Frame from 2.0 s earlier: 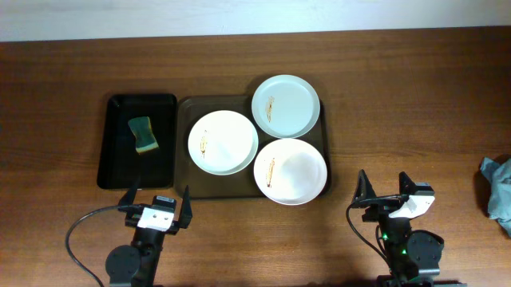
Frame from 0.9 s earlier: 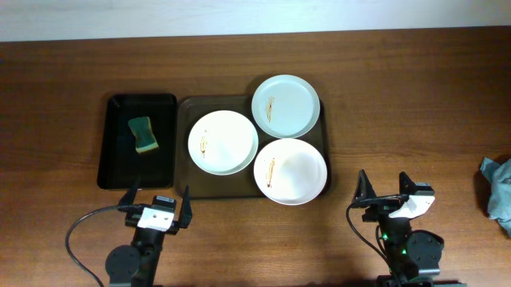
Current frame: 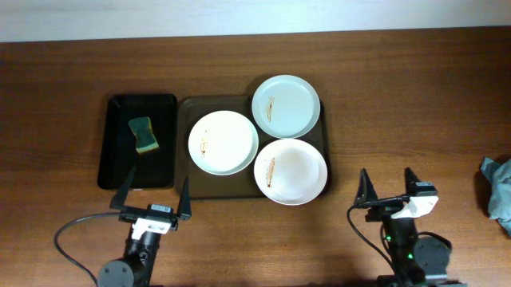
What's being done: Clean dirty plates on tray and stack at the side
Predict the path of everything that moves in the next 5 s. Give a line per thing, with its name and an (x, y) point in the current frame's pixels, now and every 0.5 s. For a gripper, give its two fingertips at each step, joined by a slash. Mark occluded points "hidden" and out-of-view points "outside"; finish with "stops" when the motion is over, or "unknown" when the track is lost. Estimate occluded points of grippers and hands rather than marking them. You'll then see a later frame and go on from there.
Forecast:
green and yellow sponge: (143, 135) hidden (143, 135) (143, 135) (143, 135) (143, 135) (145, 133) (150, 97) (165, 102) (193, 128) (204, 129)
robot's left gripper: (135, 167)/(184, 177) (148, 100)/(193, 123) (161, 92)/(199, 108) (110, 125)/(146, 114) (137, 129)/(149, 124) (142, 133)/(155, 128) (149, 136)/(149, 136) (155, 99)/(155, 99) (166, 90)/(166, 90) (203, 134)/(203, 134) (197, 154)/(197, 154)
robot's right gripper: (364, 170)/(405, 168) (378, 144)/(429, 139) (360, 110)/(405, 103) (262, 104)/(292, 100) (253, 116)/(286, 111) (254, 119)/(288, 114) (257, 118)/(282, 114) (248, 135)/(259, 134) (242, 141)/(247, 141) (250, 141)/(250, 141) (249, 142)/(249, 142)

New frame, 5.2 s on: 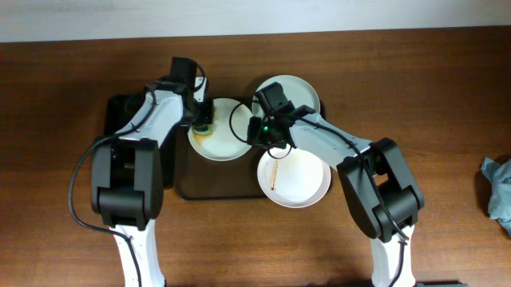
green and yellow sponge: (204, 123) (214, 122) (214, 136) (198, 114) (179, 82) (181, 81) stops
cream white plate: (222, 129) (222, 135) (219, 142) (218, 144) (218, 144) (227, 125) (246, 110) (306, 111) (355, 118) (389, 136) (389, 136)
robot's left gripper: (205, 123)/(205, 123) (227, 129)/(227, 129) (207, 147)/(207, 147) (190, 147)/(190, 147) (180, 82)/(180, 82) (183, 81)/(183, 81) (183, 80)/(183, 80) stops
robot's right gripper: (251, 139)/(251, 139) (254, 139)/(254, 139) (250, 142)/(250, 142) (250, 143)/(250, 143) (244, 141)/(251, 142) (264, 123)/(265, 123) (274, 111)/(274, 111) (265, 120)/(265, 120) (419, 145)/(419, 146) (330, 155)/(351, 163) (322, 177)/(323, 177)

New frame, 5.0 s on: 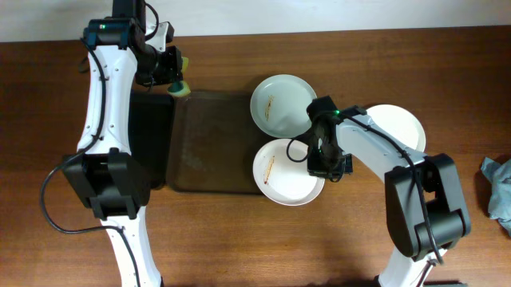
green and yellow sponge: (180, 77) (180, 77) (180, 77) (189, 88) (208, 120) (218, 143) (215, 145) (212, 147) (220, 133) (205, 118) (191, 106)
pale pink plate: (289, 171) (279, 167) (263, 161) (244, 155) (234, 152) (234, 151) (234, 150) (234, 149) (235, 145) (234, 149) (252, 135)
robot's left gripper: (181, 77)/(181, 77) (181, 78)/(181, 78) (181, 76)/(181, 76) (181, 77)/(181, 77) (214, 130)/(214, 130) (217, 159)/(217, 159) (229, 132)/(229, 132) (211, 152)/(211, 152) (220, 132)/(220, 132) (190, 108)/(190, 108) (191, 104)/(191, 104)
robot's right gripper: (322, 177)/(323, 177) (282, 160)/(284, 160) (230, 160)/(238, 160) (273, 154)/(277, 155) (267, 156)/(267, 156) (267, 155)/(267, 155) (269, 152)/(269, 152) (267, 154)/(268, 154) (268, 151)/(268, 151) (267, 153)/(267, 153) (283, 141)/(283, 141)

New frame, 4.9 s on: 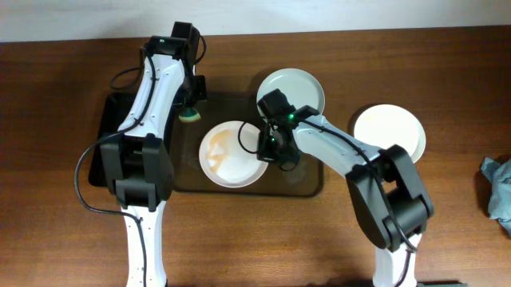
green and yellow sponge: (190, 108) (191, 106) (191, 105) (192, 105) (192, 104) (192, 104) (192, 104) (203, 114) (219, 127) (232, 132) (238, 122)
pale pink plate: (234, 154) (287, 134) (336, 133) (384, 132) (392, 134) stops
pale blue plate: (291, 100) (291, 100) (291, 100) (291, 100) (291, 100) (268, 127) (252, 139) (243, 138) (236, 133) (232, 130) (232, 129)
robot's left gripper: (191, 106)/(191, 106) (192, 104)/(192, 104) (192, 103)/(192, 103) (192, 102)/(192, 102) (192, 102)/(192, 102) (192, 102)/(192, 102) (192, 102)/(192, 102) (200, 105)/(200, 105) (219, 141)/(219, 141) (242, 124)/(242, 124) (247, 146)/(247, 146)
robot's right gripper: (266, 158)/(266, 158) (292, 119)/(293, 119) (279, 114)/(279, 114) (410, 133)/(410, 133) (351, 103)/(373, 114) (295, 139)/(299, 141) (274, 129)/(290, 121) (266, 143)/(266, 143) (260, 137)/(260, 137) stops

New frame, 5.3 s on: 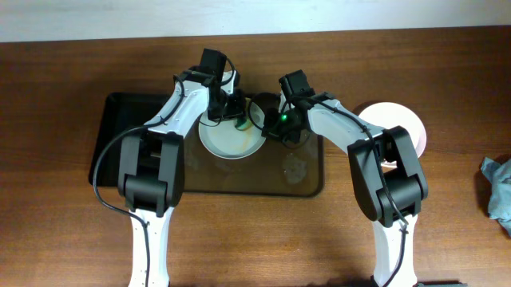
green and yellow sponge: (242, 116) (239, 134) (210, 135) (231, 126) (211, 101) (196, 90) (196, 91) (187, 98) (166, 117) (146, 136) (137, 143)
pale blue plate: (232, 128) (230, 131) (227, 136) (230, 133) (255, 129) (263, 121) (307, 119) (379, 128) (384, 130) (388, 132) (390, 133)
robot's left gripper: (244, 115)/(244, 115) (236, 143)/(236, 143) (209, 120)/(209, 120) (246, 135)/(246, 135) (195, 87)/(195, 87) (198, 90)/(198, 90) (198, 91)/(198, 91) (198, 91)/(198, 91) (174, 86)/(174, 86) (120, 136)/(134, 131) (115, 139)/(150, 125)
robot's right gripper: (263, 135)/(263, 135) (261, 137)/(261, 137) (260, 136)/(261, 136) (262, 137)/(262, 137) (294, 127)/(294, 127) (292, 107)/(292, 107) (294, 129)/(294, 129) (431, 153)/(431, 153) (395, 112)/(423, 127) (369, 120)/(398, 132) (387, 146)/(431, 159)

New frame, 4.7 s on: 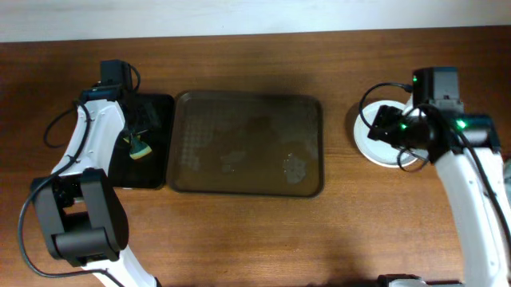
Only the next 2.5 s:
robot's left gripper: (114, 139)/(150, 126) (115, 139)/(150, 125) (115, 139)/(150, 126) (114, 140)/(150, 126) (104, 179)/(148, 170) (112, 186)/(158, 182)
robot's right gripper: (373, 126)/(402, 138) (405, 133)/(454, 146) (376, 164)/(416, 169) (368, 170)/(406, 174) stops

